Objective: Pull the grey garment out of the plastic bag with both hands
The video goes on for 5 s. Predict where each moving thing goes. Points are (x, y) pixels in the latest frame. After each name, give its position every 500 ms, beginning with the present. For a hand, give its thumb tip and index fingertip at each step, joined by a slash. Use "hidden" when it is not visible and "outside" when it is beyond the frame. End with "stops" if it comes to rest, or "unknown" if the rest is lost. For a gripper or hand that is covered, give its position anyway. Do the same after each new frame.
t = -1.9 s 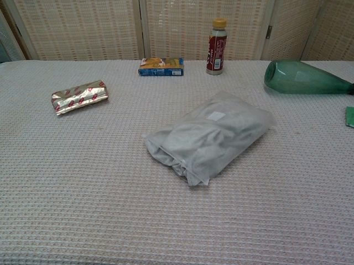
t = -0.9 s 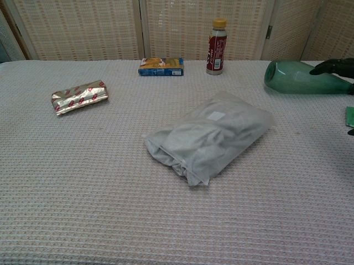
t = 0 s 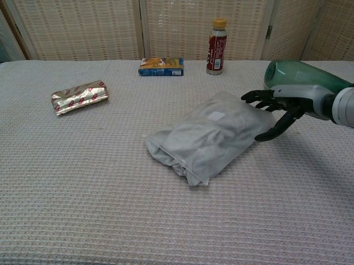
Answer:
translucent plastic bag: (209, 136) (194, 142) (170, 151) (159, 155) (154, 157) (154, 157) (154, 157) (154, 157) (155, 157) (156, 155) (158, 153)
grey garment: (206, 139) (191, 144) (167, 153) (156, 157) (151, 159) (151, 159) (151, 159) (151, 159) (152, 159) (153, 158) (155, 155)
left robot hand: outside outside outside outside outside (58, 223)/(47, 210) (83, 225)/(78, 212) (111, 223)/(109, 209) (124, 220)/(120, 205) (130, 215)/(124, 201) (130, 205)/(127, 196)
right robot hand: (256, 139)/(242, 98) (235, 146)/(220, 103) (210, 147)/(198, 102) (233, 134)/(219, 83) outside outside outside outside outside outside outside

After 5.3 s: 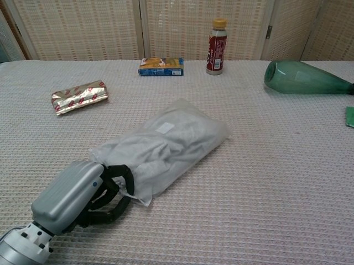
translucent plastic bag: (160, 151) (159, 151) (157, 150) (155, 151) (154, 150) (154, 150) (154, 148) (159, 146) (178, 135) (208, 127) (246, 124)
grey garment: (157, 153) (156, 153) (154, 152) (152, 152) (151, 152) (150, 151) (150, 150) (154, 148) (152, 140) (128, 139) (112, 145)
left robot hand: (128, 198)/(131, 194) (124, 195)/(127, 191) (106, 190)/(110, 186) (95, 184)/(99, 180) (92, 179)/(96, 175) (90, 175)/(93, 171) (86, 170)/(89, 167) (83, 168)/(86, 164) (47, 146)/(51, 143) outside outside
right robot hand: outside outside outside (303, 134)/(284, 91) (241, 148)/(234, 126) (224, 143)/(225, 132) (218, 138)/(226, 135) (223, 137)/(232, 135) (243, 127)/(252, 126) (276, 114)/(286, 113) (316, 106)/(327, 105)

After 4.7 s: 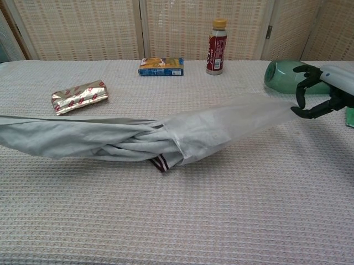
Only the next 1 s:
translucent plastic bag: (222, 126) (261, 123) (275, 135)
grey garment: (113, 140) (111, 148) (117, 156)
right robot hand: (292, 108)/(302, 107) (331, 104)/(344, 103) outside

